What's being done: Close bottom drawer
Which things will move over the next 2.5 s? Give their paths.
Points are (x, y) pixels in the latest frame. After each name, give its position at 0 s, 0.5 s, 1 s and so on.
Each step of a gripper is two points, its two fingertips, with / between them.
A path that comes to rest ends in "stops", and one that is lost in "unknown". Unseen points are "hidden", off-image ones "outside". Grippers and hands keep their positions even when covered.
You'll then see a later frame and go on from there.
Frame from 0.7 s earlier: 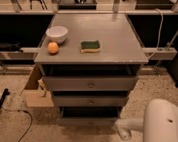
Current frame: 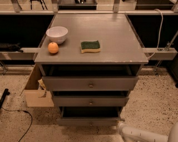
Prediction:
gray drawer with round knob: (91, 116) (91, 116) (91, 116) (91, 115) (91, 114) (91, 112)
white robot gripper: (117, 123)/(121, 124) (117, 122)/(121, 123) (116, 122)/(120, 122) (115, 121)/(120, 120) (114, 119)/(119, 118) (113, 117)/(118, 116)

